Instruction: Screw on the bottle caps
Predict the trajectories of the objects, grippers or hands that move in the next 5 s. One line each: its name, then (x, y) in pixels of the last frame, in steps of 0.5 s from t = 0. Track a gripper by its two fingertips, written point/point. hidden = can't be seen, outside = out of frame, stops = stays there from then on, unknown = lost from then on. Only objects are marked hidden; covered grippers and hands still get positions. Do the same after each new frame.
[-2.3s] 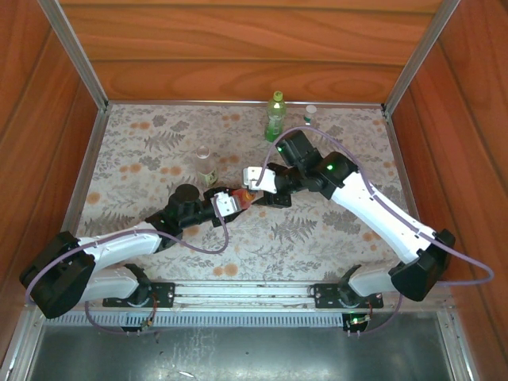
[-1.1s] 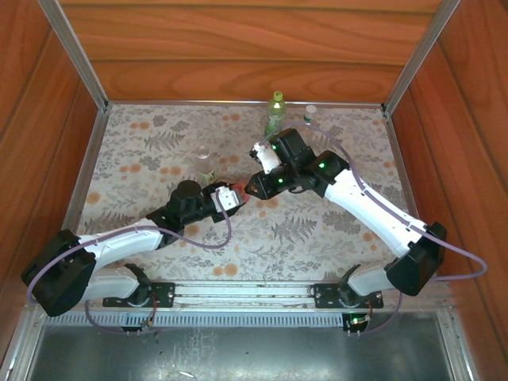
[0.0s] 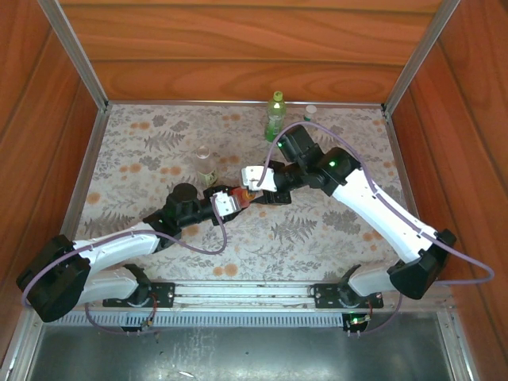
robot's right gripper: (251, 203)/(248, 185) (250, 200)/(249, 190) (247, 194)/(250, 186) (246, 195)/(262, 184) (258, 201)/(265, 170) (253, 202)/(251, 187) (252, 202)/(250, 187) (249, 201)/(251, 191) (244, 200)/(254, 194) (253, 206)/(255, 186) (252, 202)/(251, 192)

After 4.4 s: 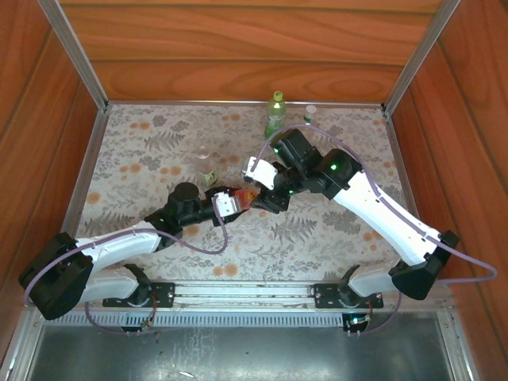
robot's right gripper: (252, 206)/(257, 188) (252, 204)/(250, 191) (249, 198)/(253, 191) (249, 203)/(261, 191) (252, 204)/(251, 184) (251, 202)/(250, 192) (244, 199)/(251, 196) (253, 211)/(258, 191) (249, 202)/(249, 189) (250, 200)/(251, 191) (249, 201)/(259, 189)

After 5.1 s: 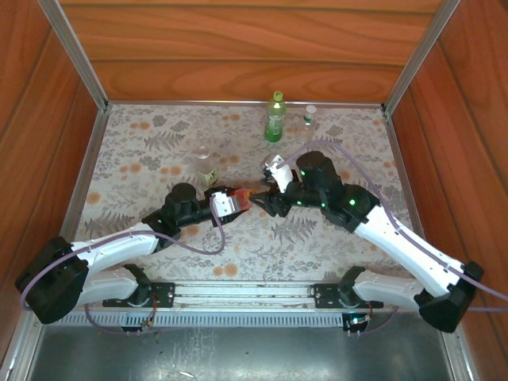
red bottle: (240, 202) (240, 193) (240, 192) (251, 177) (250, 149) (247, 136) (246, 132) stops
orange cap: (250, 194) (251, 182) (252, 179) (258, 160) (254, 129) (248, 114) (246, 109) stops
clear bottle with pale green label: (206, 167) (206, 167) (206, 167) (206, 167) (206, 167) (206, 167) (206, 167) (206, 167) (206, 167) (211, 171) (237, 194)
robot's left gripper: (243, 191)/(248, 208) (245, 183)/(251, 199) (243, 180)/(252, 200) (236, 171)/(251, 200) (205, 171)/(227, 192) (183, 177)/(209, 189) (184, 173)/(210, 183) (190, 162)/(213, 173) (199, 158)/(216, 168) (209, 163)/(221, 174) (245, 190)/(251, 206)
robot's right gripper: (250, 199)/(261, 184) (247, 187)/(254, 180) (246, 185)/(252, 179) (254, 173)/(262, 167) (247, 129)/(255, 125) (241, 114)/(249, 111) (235, 116)/(255, 106) (243, 118)/(265, 105) (253, 129)/(275, 116) (262, 142)/(285, 132) (272, 177)/(295, 171)

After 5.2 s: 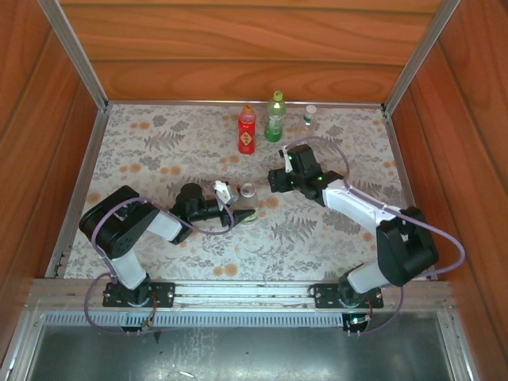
robot's right gripper: (269, 177)/(292, 173) (272, 180)/(295, 177) (274, 179)/(297, 176) (277, 184)/(294, 183) (281, 187)/(294, 187) (283, 189)/(294, 188) (284, 188)/(295, 187) (277, 182)/(289, 178) (260, 178)/(272, 173) (250, 185)/(262, 177) (274, 174)/(294, 169)

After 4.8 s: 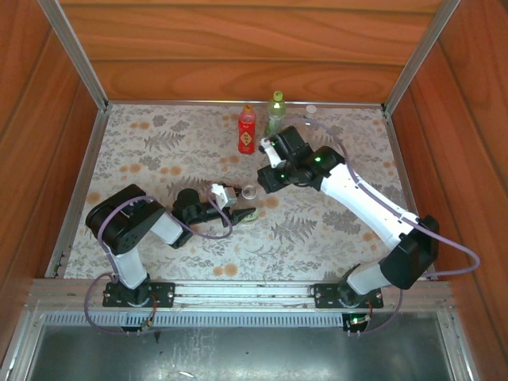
white cap: hidden (297, 178) hidden hidden hidden hidden (270, 146) (268, 146) (266, 147) (264, 147) (262, 149)
robot's left gripper: (250, 192)/(255, 209) (249, 192)/(254, 208) (248, 192)/(254, 209) (247, 191)/(254, 208) (244, 187)/(252, 210) (226, 161)/(243, 187) (242, 142)/(255, 154) (255, 145)/(263, 153) (259, 145)/(264, 149) stops
robot's right gripper: (260, 181)/(277, 173) (282, 167)/(296, 166) (292, 171)/(300, 171) (300, 179)/(308, 179) (304, 180)/(304, 180) (299, 164)/(300, 164) (277, 145)/(277, 145) (272, 144)/(272, 144) (269, 145)/(269, 145) (268, 146)/(268, 146) (266, 149)/(266, 149)

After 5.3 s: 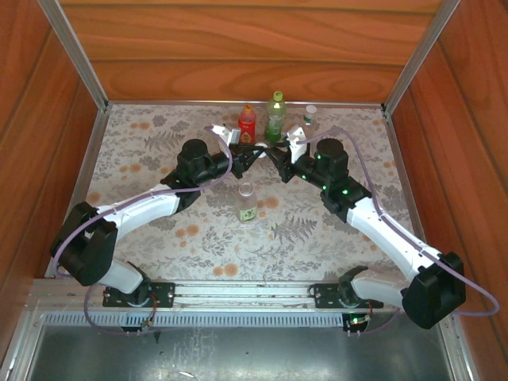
white cap: (260, 149) (257, 148) (268, 155) (278, 162) (284, 165) (285, 163) (286, 162) (287, 162) (287, 162) (287, 167) (286, 176)
robot's left gripper: (261, 147)/(263, 148) (257, 145)/(259, 148) (276, 156)/(277, 160) (286, 158)/(286, 161) (285, 162)/(285, 165) (286, 157)/(286, 160) (287, 157)/(288, 160) (290, 159)/(290, 163) (290, 156)/(290, 169) (288, 146)/(293, 176) (264, 152)/(277, 185)
robot's right gripper: (264, 151)/(269, 146) (276, 146)/(290, 144) (281, 142)/(285, 154) (285, 147)/(285, 154) (282, 147)/(284, 159) (282, 153)/(283, 165) (283, 153)/(282, 159) (286, 156)/(285, 159) (286, 155)/(286, 158) (288, 156)/(287, 159) (286, 167)/(286, 170)

